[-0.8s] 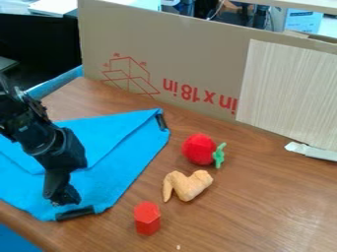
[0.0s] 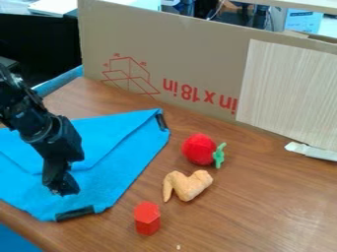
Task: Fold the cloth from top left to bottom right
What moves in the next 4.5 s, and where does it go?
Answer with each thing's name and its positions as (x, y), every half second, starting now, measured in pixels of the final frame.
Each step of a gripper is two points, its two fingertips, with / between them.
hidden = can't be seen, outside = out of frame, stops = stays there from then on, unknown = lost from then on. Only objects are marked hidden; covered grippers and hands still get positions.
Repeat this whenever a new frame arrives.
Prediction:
blue cloth: (73, 162) (73, 162) (73, 162) (73, 162) (73, 162) (73, 163) (73, 166) (74, 169) (74, 171) (75, 173)
black robot gripper: (55, 194)/(77, 191) (53, 188)/(76, 184) (53, 184)/(75, 179) (54, 183)/(75, 176) (54, 183)/(67, 177) (52, 184)/(60, 180) (48, 191)/(55, 188) (45, 198)/(58, 195) (43, 200)/(67, 196) (41, 201)/(73, 196)

